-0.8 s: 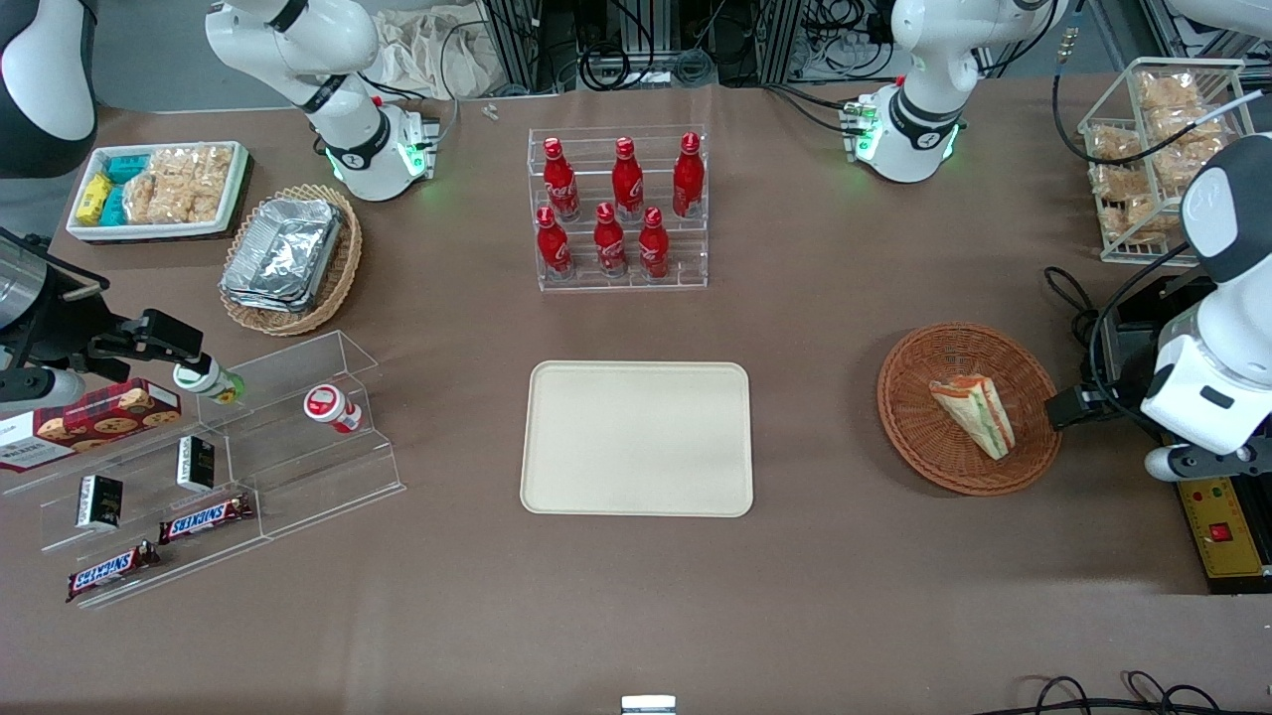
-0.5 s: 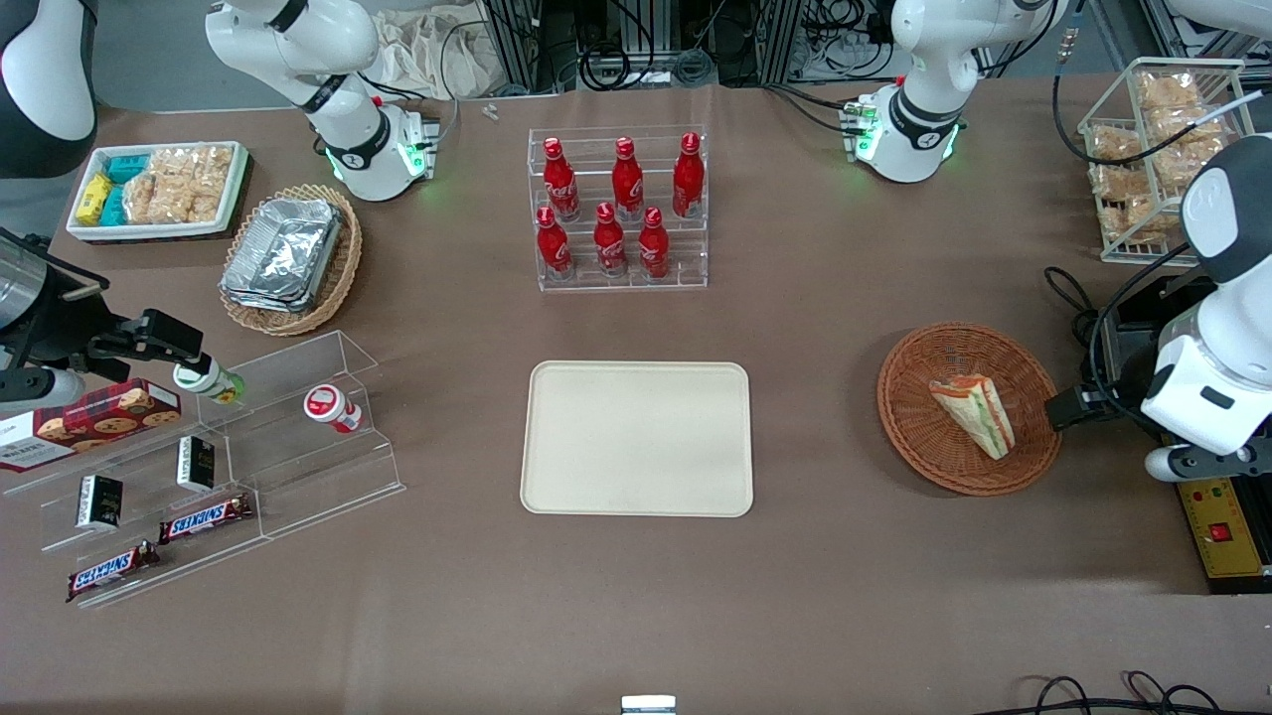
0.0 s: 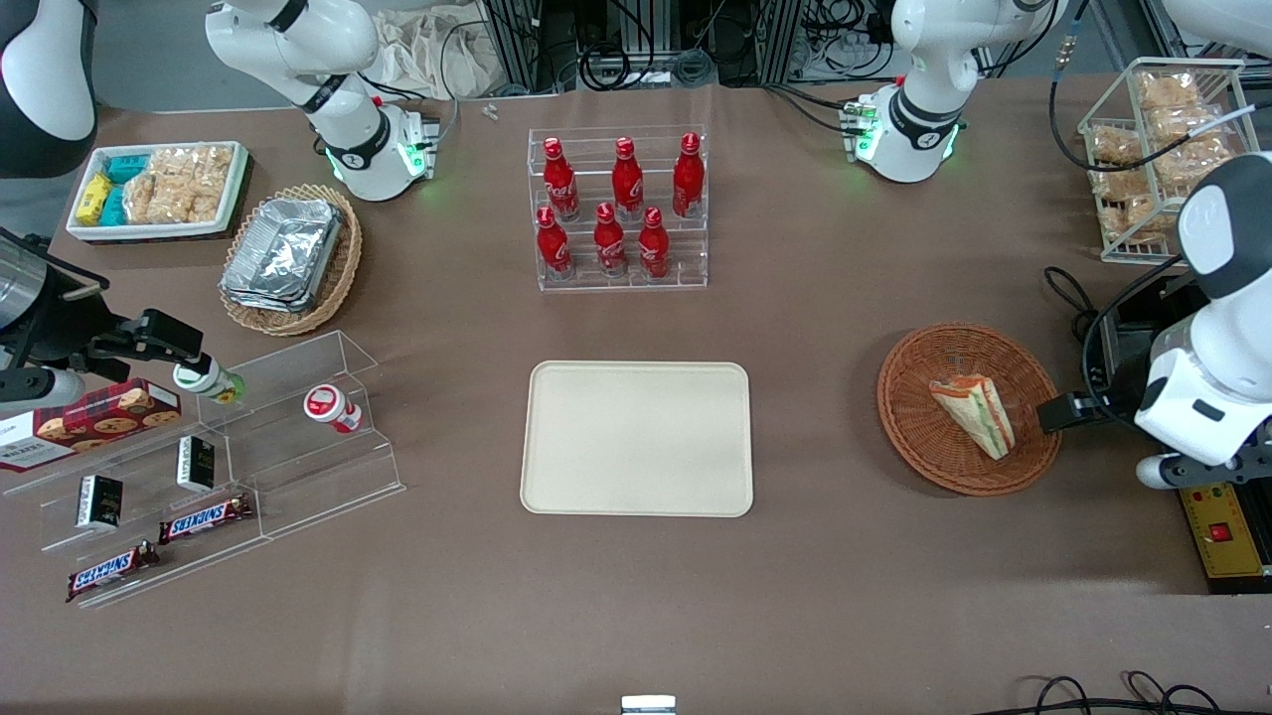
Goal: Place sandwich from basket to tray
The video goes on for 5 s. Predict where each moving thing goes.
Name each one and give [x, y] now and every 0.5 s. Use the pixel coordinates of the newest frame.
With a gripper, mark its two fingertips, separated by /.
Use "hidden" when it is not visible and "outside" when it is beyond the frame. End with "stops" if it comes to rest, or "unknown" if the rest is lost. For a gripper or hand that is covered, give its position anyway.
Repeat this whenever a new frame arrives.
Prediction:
wrapped triangular sandwich: [976, 413] [976, 413] [976, 413] [976, 413] [975, 414] [968, 420] [895, 433] [797, 448] [736, 451] [720, 444] [718, 441]
gripper: [1041, 430]/[1114, 420] [999, 448]/[1048, 417] [981, 443]/[1018, 403] [972, 439]/[1005, 400] [956, 440]/[985, 402] [959, 433]/[972, 418] [909, 441]/[917, 435] [781, 452]/[790, 449] [731, 448]/[739, 446] [711, 442]/[719, 440] [704, 440]/[723, 437]

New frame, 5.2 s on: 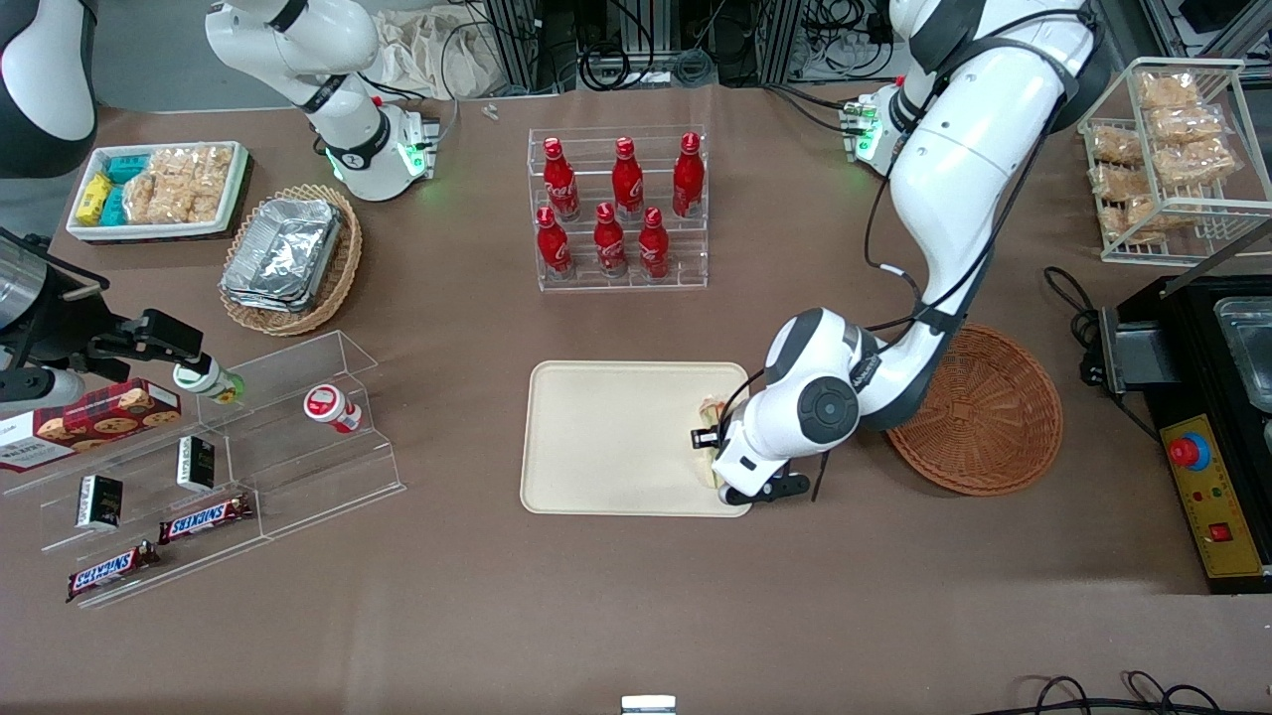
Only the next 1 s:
gripper: [701, 443]/[730, 438] [839, 458]/[900, 439] [1025, 412]/[1089, 381]

